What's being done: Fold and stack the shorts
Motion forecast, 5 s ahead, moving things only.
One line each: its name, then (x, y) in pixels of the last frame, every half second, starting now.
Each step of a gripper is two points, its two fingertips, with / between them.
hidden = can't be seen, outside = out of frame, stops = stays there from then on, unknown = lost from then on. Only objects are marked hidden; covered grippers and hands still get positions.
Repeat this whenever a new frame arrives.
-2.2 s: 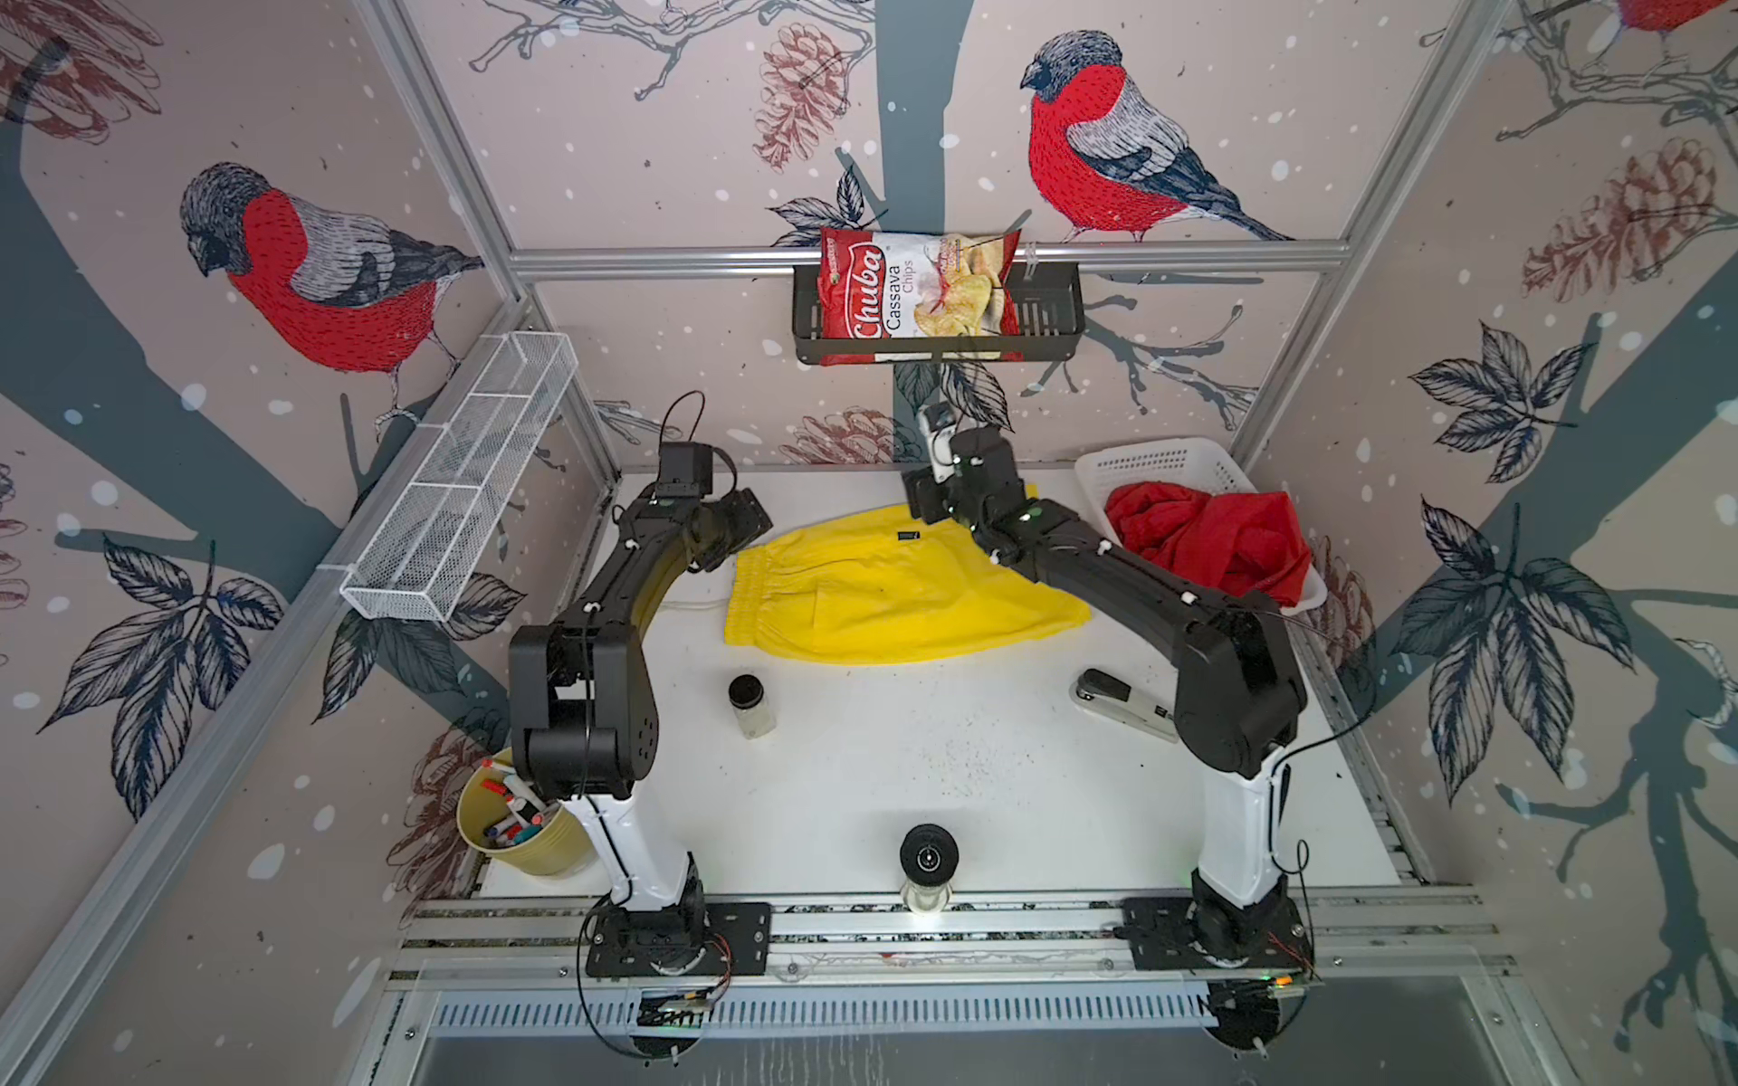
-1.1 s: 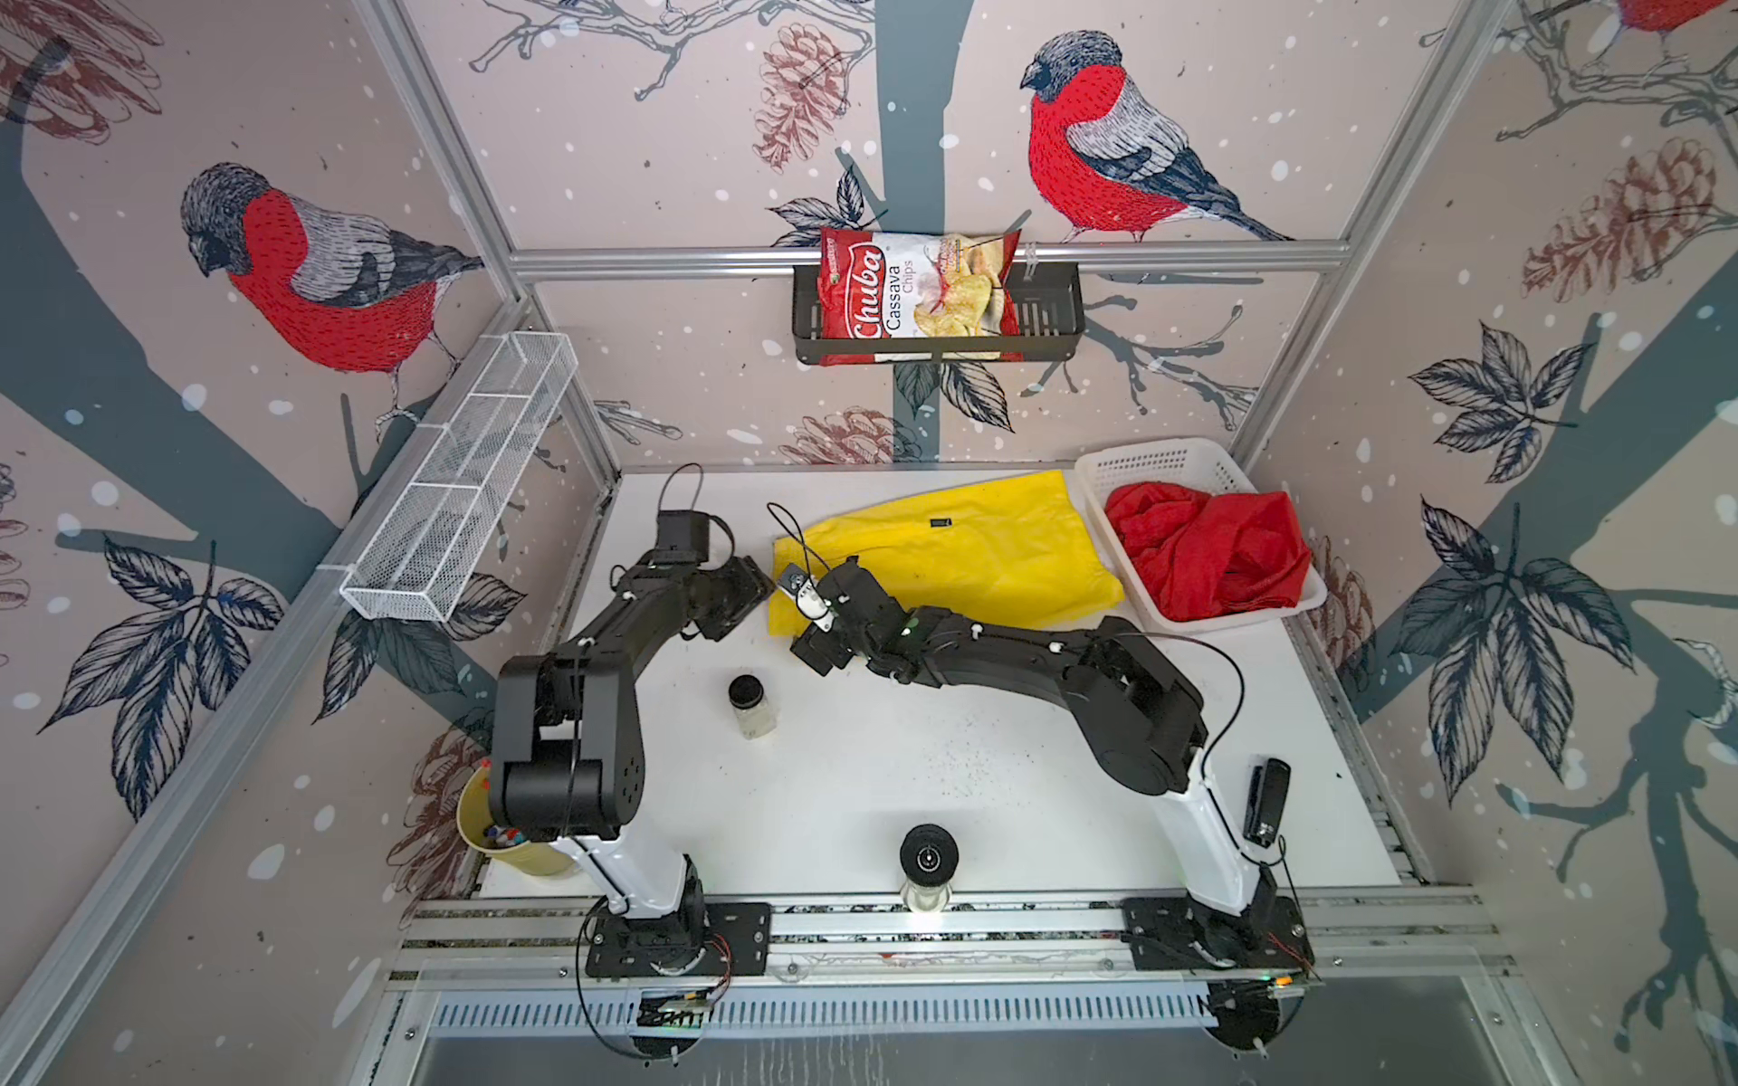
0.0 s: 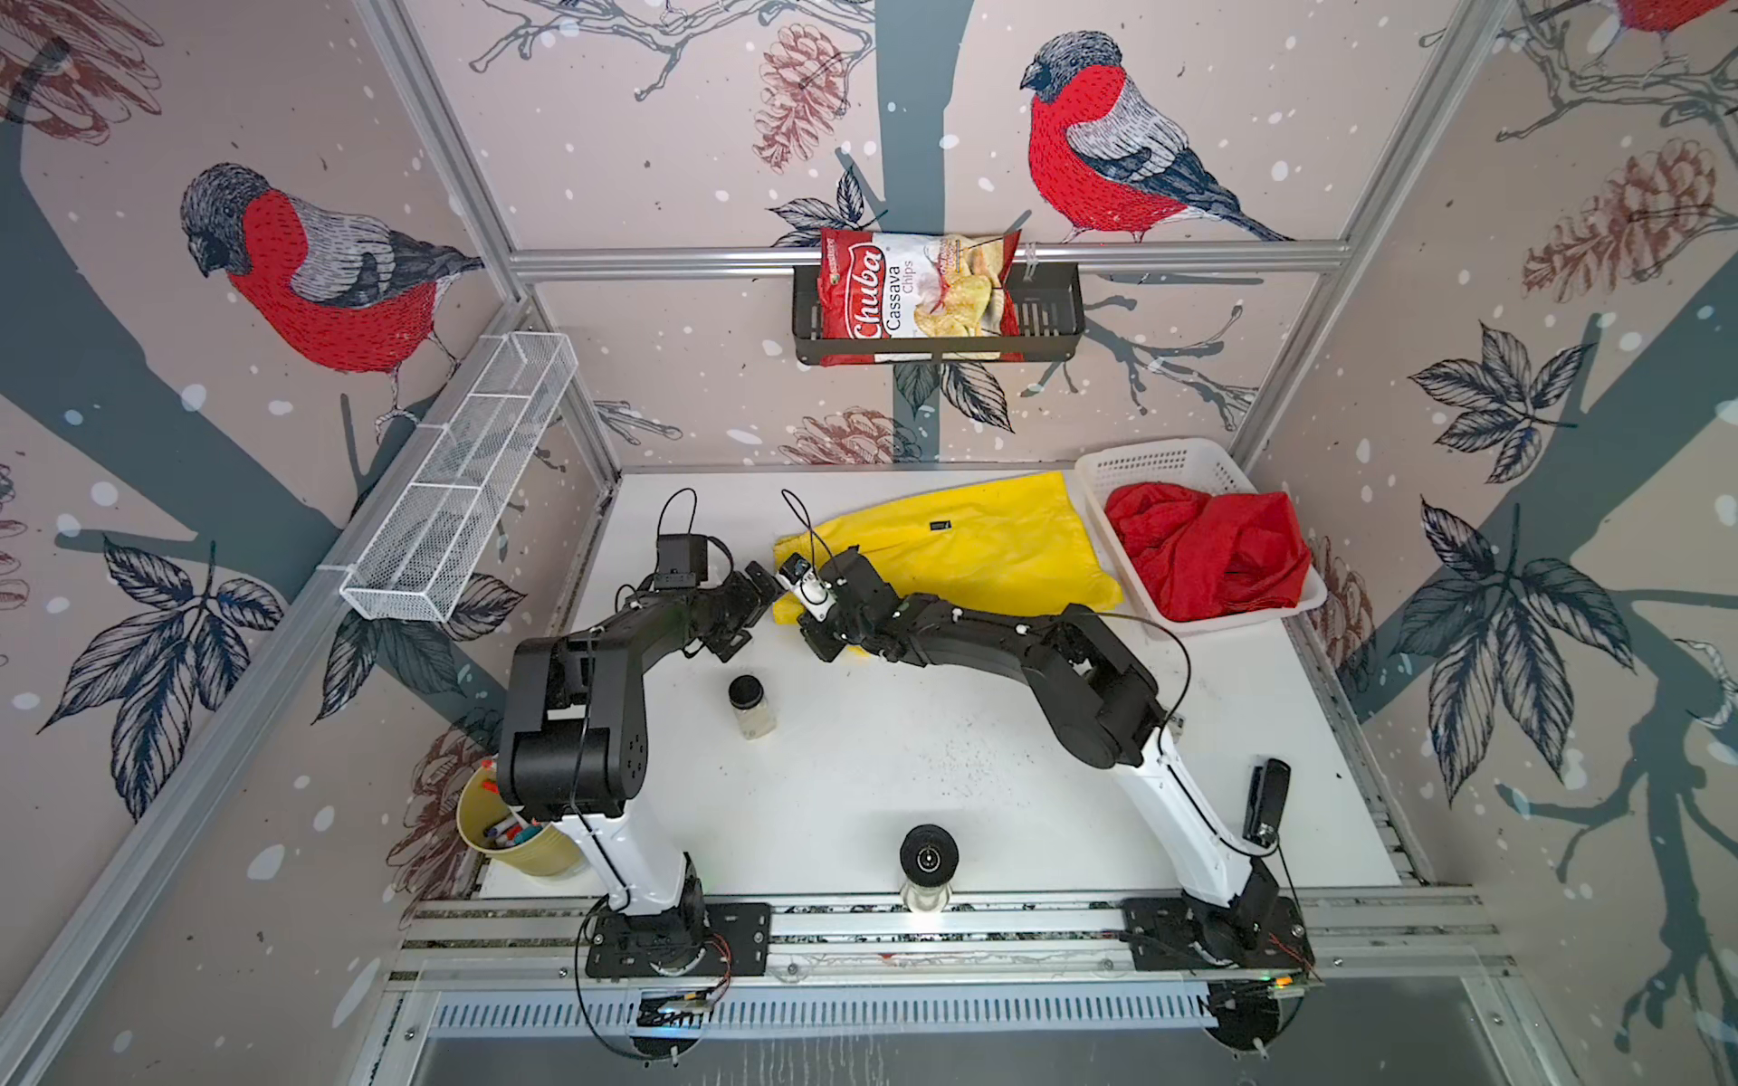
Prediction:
yellow shorts: (953, 565) (936, 564) (900, 562) (852, 558) (845, 557) (859, 559) (872, 561) (883, 565) stops
robot's left gripper: (750, 632)/(785, 587) (784, 621)/(805, 589) (778, 569)/(780, 565) (717, 530)/(721, 527) (726, 480)/(731, 477) (763, 468)/(769, 466) (817, 465)/(823, 465) (898, 506)/(903, 506) (920, 529)/(971, 522) (847, 526)/(880, 514) (830, 625)/(853, 613)
robot's right gripper: (798, 622)/(800, 620) (796, 623)/(798, 621) (807, 612)/(835, 593) (873, 580)/(898, 575) (813, 628)/(814, 627) (920, 580)/(921, 580) (950, 631)/(951, 631) (945, 629)/(945, 629) (953, 631)/(953, 631) (968, 583)/(970, 583) (939, 536)/(941, 536)

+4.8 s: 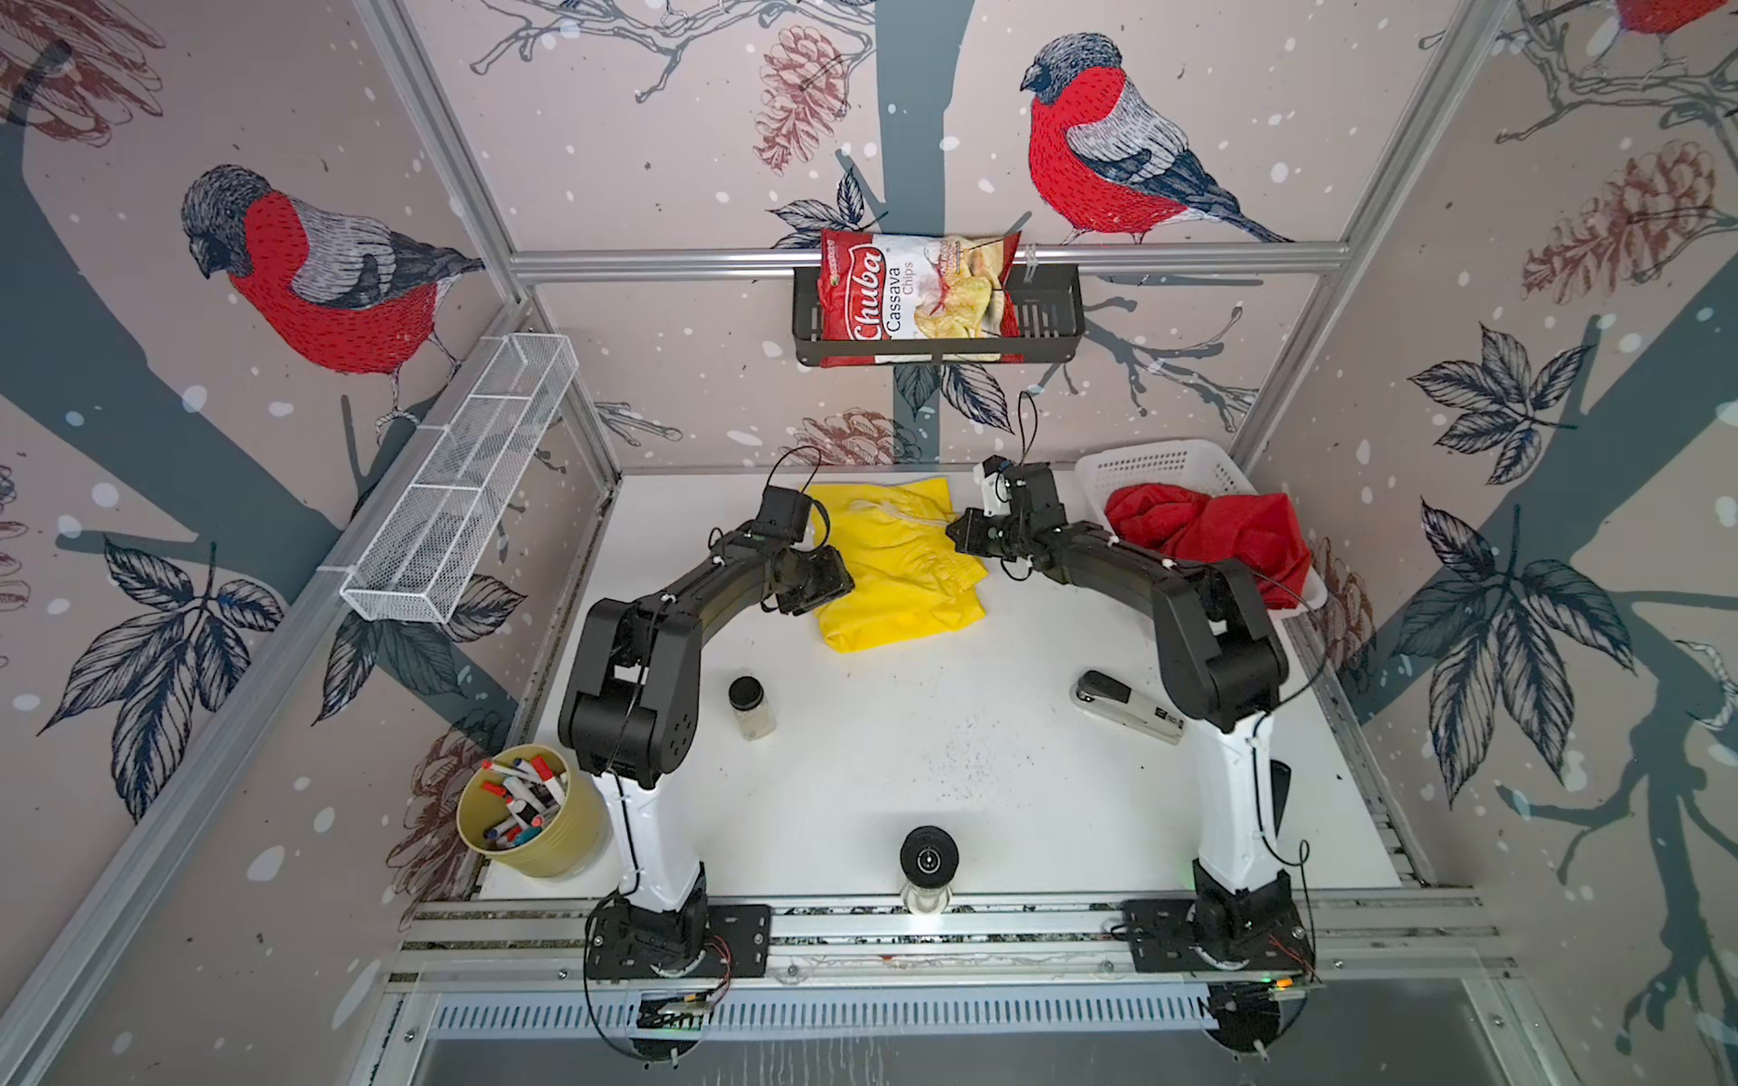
yellow shorts: (891, 567) (891, 567) (891, 567) (891, 567) (891, 567) (815, 538) (720, 540) (672, 540) (657, 546) (689, 540) (696, 538)
robot's left gripper: (827, 595)/(853, 583) (839, 636)/(859, 626) (812, 590)/(843, 576) (789, 608)/(827, 580) (806, 583)/(829, 563) (751, 510)/(753, 509) (619, 547)/(622, 546) (569, 526)/(579, 525) (603, 510)/(651, 507) (683, 517)/(728, 517) (625, 519)/(674, 514)
robot's right gripper: (945, 529)/(947, 530) (941, 544)/(942, 545) (973, 491)/(980, 492) (977, 537)/(985, 538) (992, 545)/(999, 546) (1005, 563)/(1012, 564) (1006, 569)/(1013, 571) (1001, 578)/(1008, 580) (992, 578)/(999, 579) (997, 579)/(1003, 582) (1006, 546)/(1019, 549)

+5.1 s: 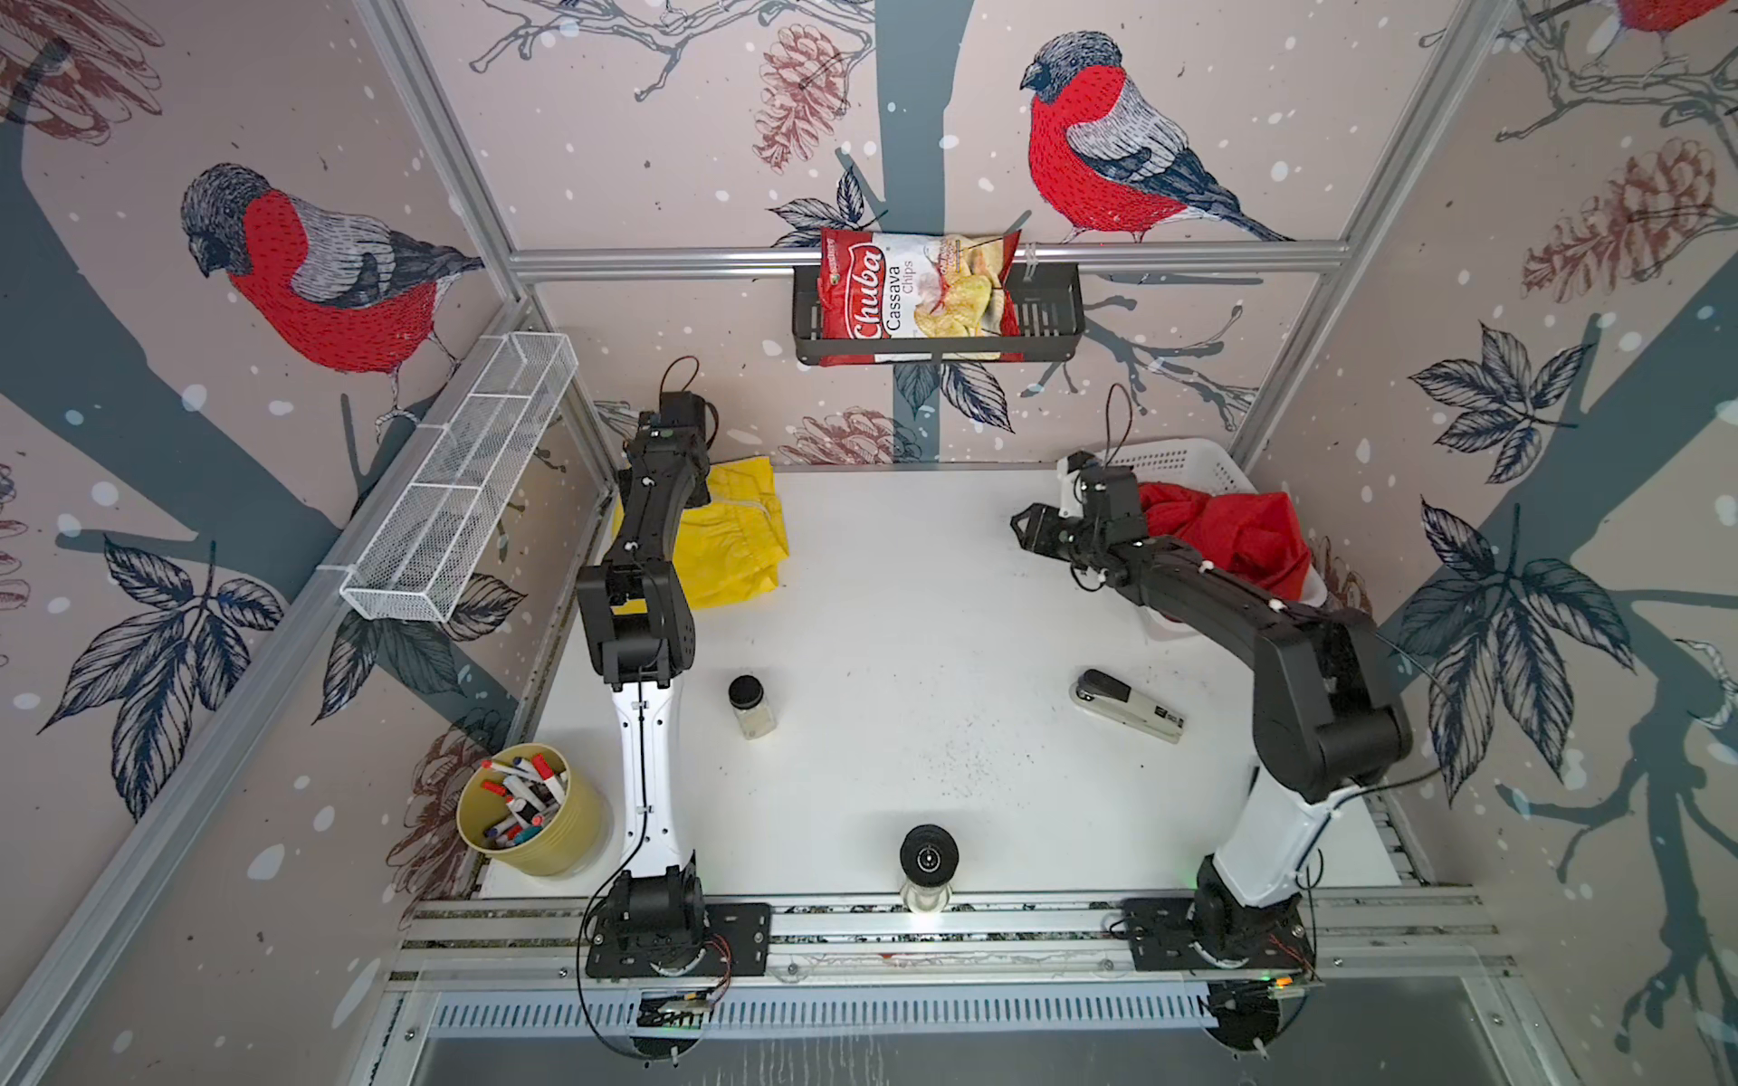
red shorts: (1208, 546) (1208, 546) (1207, 547) (1206, 548) (1198, 523) (1162, 440) (1065, 443) (972, 557) (999, 589) stops
robot's left gripper: (628, 502)/(678, 495) (729, 464)/(785, 452) (743, 500)/(800, 487) (705, 512)/(750, 486) (701, 512)/(745, 485) (694, 509)/(738, 482) (685, 509)/(730, 481) (690, 515)/(734, 486) (714, 524)/(758, 499) (793, 531)/(843, 521) (879, 556)/(926, 562)
robot's right gripper: (1012, 521)/(1037, 528) (1144, 491)/(1207, 521) (1183, 533)/(1244, 567) (1187, 553)/(1232, 580) (1219, 497)/(1221, 498) (1219, 298)/(1221, 299) (1094, 250)/(1096, 251) (975, 455)/(1003, 452) (1005, 583)/(1070, 590) (1046, 580)/(1102, 595) (1069, 638)/(1087, 642)

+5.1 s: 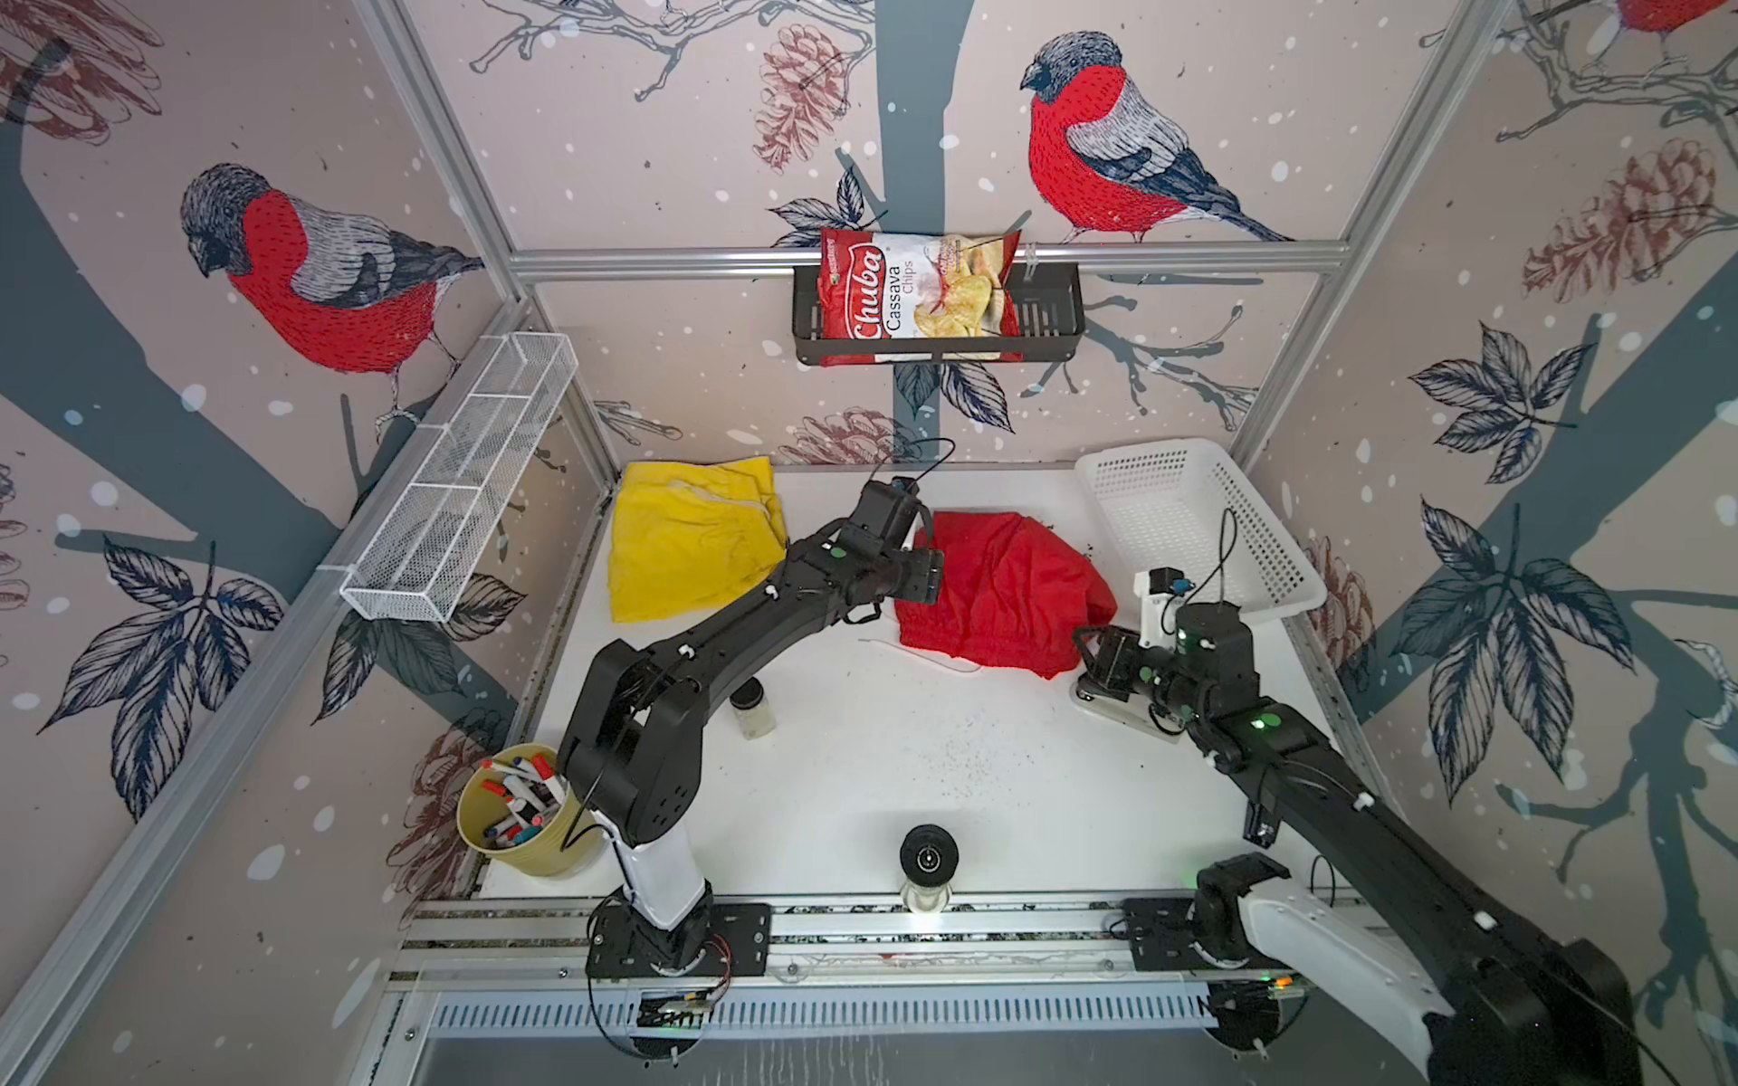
red shorts: (999, 589) (999, 589) (999, 589) (999, 588) (989, 585) (942, 579) (920, 582) (915, 575) (914, 557) (925, 525) (965, 512)
robot's left gripper: (894, 564)/(941, 572) (960, 576)/(1008, 589) (961, 605)/(1019, 625) (1046, 607)/(1108, 633) (1058, 582)/(1060, 583) (832, 550)/(872, 539) (813, 595)/(861, 582) (822, 669)/(874, 663) (839, 623)/(854, 622) (819, 549)/(822, 548) (747, 466)/(752, 465)
robot's right gripper: (1075, 632)/(1098, 637) (1116, 619)/(1144, 626) (1138, 610)/(1165, 621) (1160, 613)/(1189, 628) (1167, 616)/(1196, 631) (1091, 582)/(1122, 594) (956, 634)/(1012, 621) (958, 636)/(1002, 628) (977, 627)/(979, 627) (1042, 544)/(1044, 545) (1194, 434)/(1197, 434)

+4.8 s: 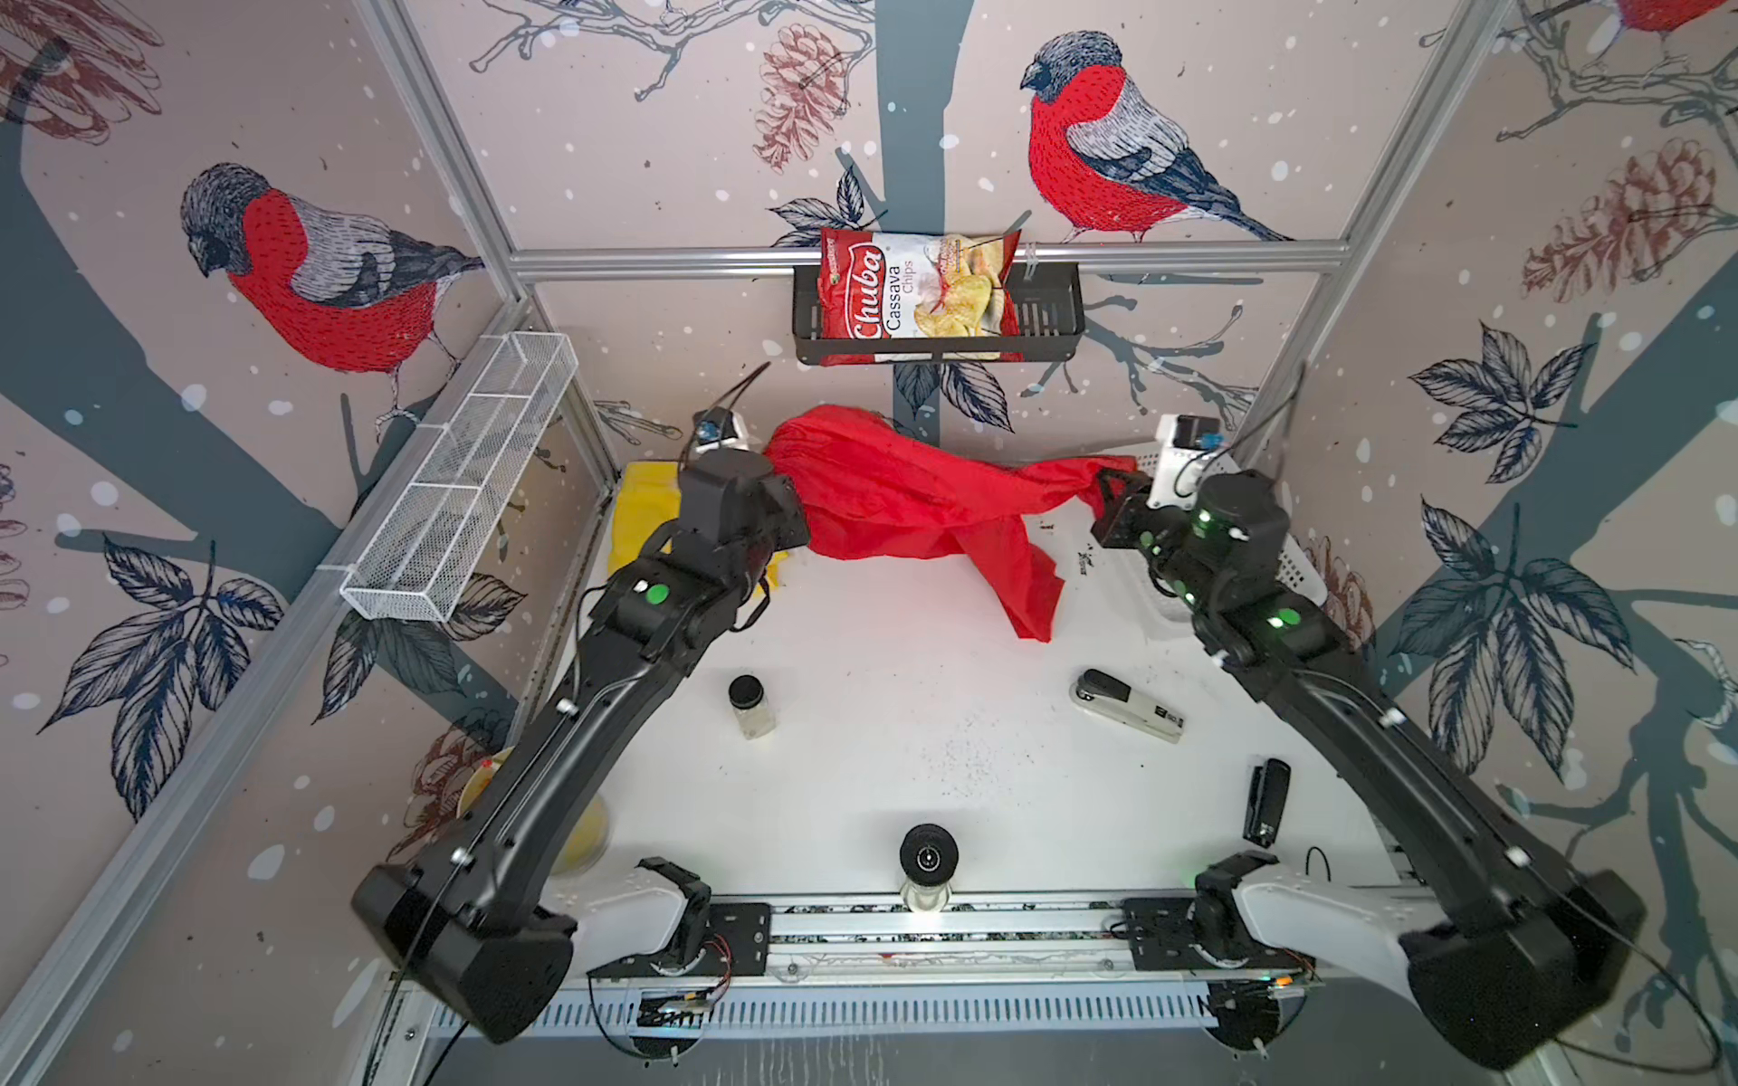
red shorts: (931, 505) (994, 540) (969, 645) (955, 632) (950, 627) (949, 628) (951, 636) (951, 641) (949, 635) stops
robot's left gripper: (772, 486)/(776, 485) (744, 454)/(749, 453) (776, 551)/(780, 550) (808, 500)/(815, 497) (788, 532)/(826, 515) (817, 599)/(851, 586) (805, 632)/(839, 618) (811, 602)/(849, 588) (816, 614)/(852, 601) (817, 600)/(853, 586) (794, 610)/(834, 596)
robot's right gripper: (1103, 470)/(1105, 470) (1260, 410)/(1262, 411) (1118, 540)/(1120, 541) (1026, 482)/(1063, 496) (1020, 510)/(1057, 516) (1017, 562)/(1056, 569) (1037, 557)/(1073, 566) (1035, 566)/(1037, 566) (1047, 475)/(1049, 476) (1054, 421)/(1062, 426) (1048, 470)/(1072, 480)

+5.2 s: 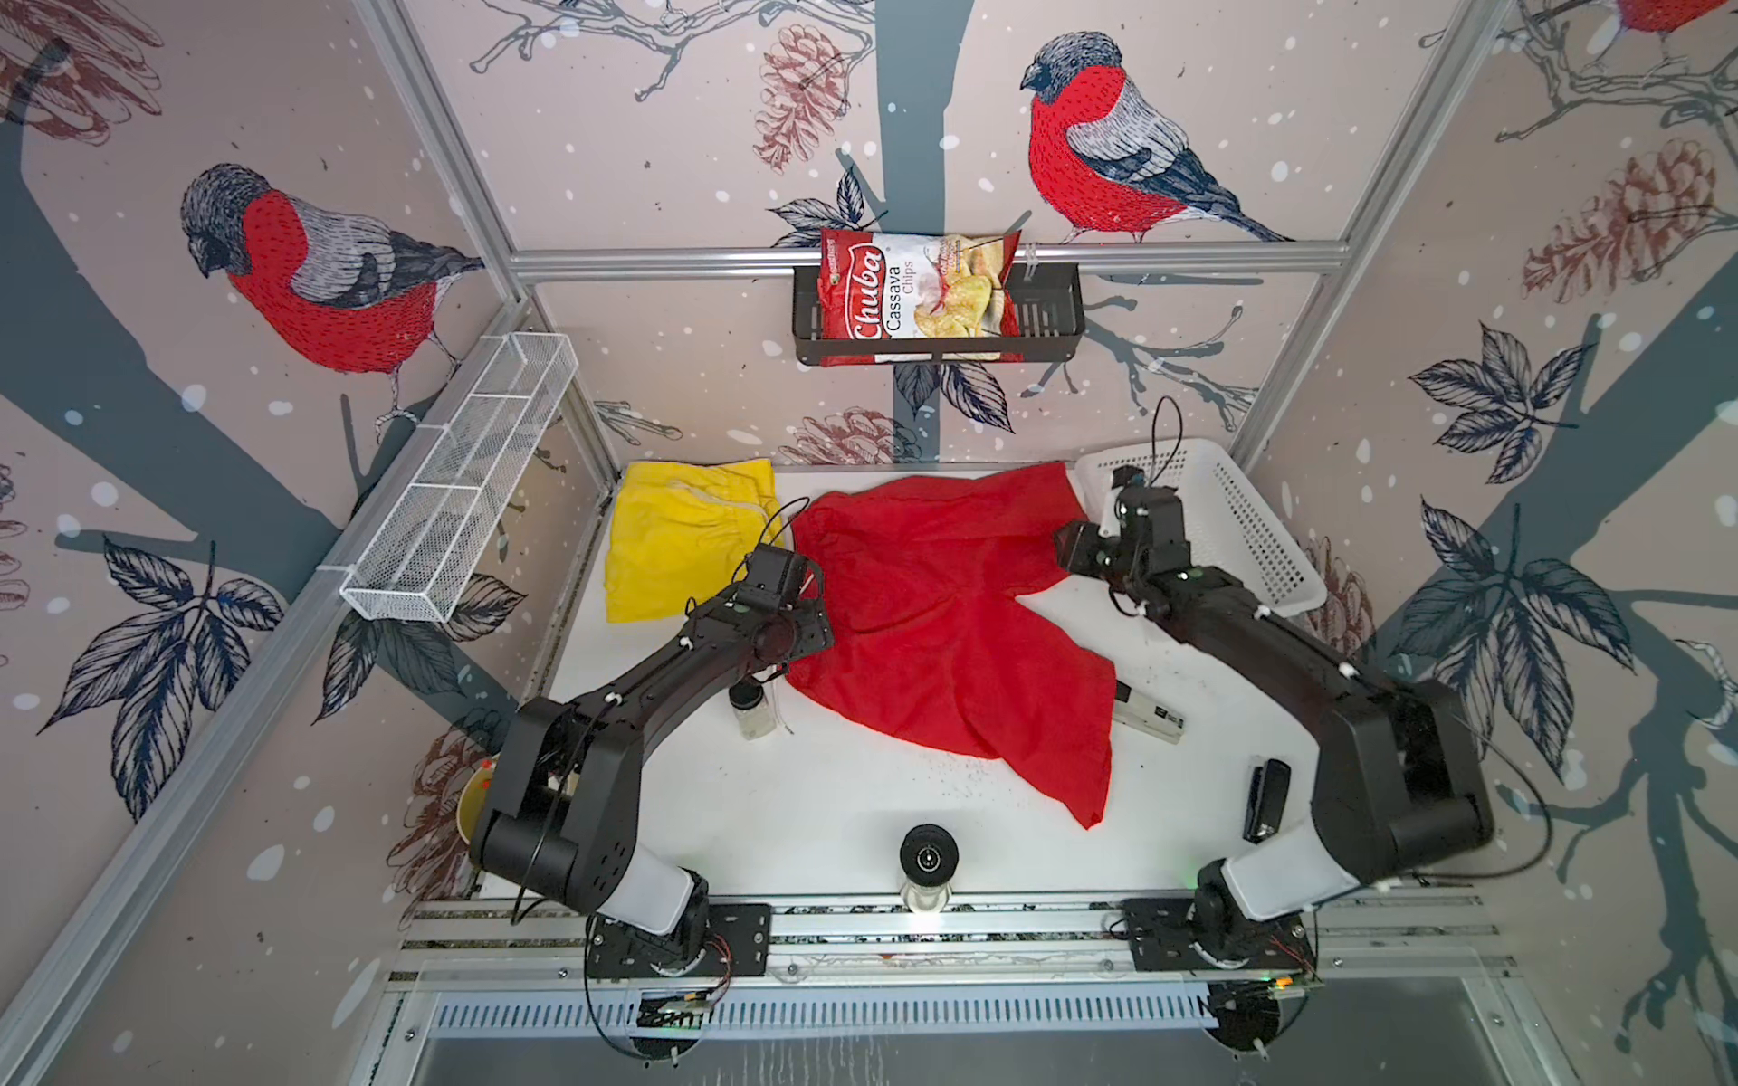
red shorts: (948, 624) (948, 624) (948, 624) (944, 605) (942, 578) (942, 565) (942, 565) (944, 561) (939, 566) (916, 591) (891, 616)
robot's left gripper: (776, 642)/(823, 625) (765, 673)/(813, 656) (771, 669)/(819, 653) (783, 666)/(804, 659) (774, 639)/(778, 637) (776, 639)/(785, 635) (775, 641)/(787, 636) (782, 634)/(783, 634) (775, 599)/(778, 597) (737, 532)/(741, 530) (737, 565)/(741, 563)
robot's right gripper: (1056, 533)/(1085, 541) (1091, 629)/(1113, 635) (1069, 708)/(1115, 721) (1073, 721)/(1074, 722) (1073, 551)/(1086, 557) (1061, 589)/(1109, 602) (1087, 621)/(1111, 631) (1080, 609)/(1082, 610) (1141, 558)/(1143, 559) (1199, 519)/(1202, 520) (1035, 707)/(1069, 711)

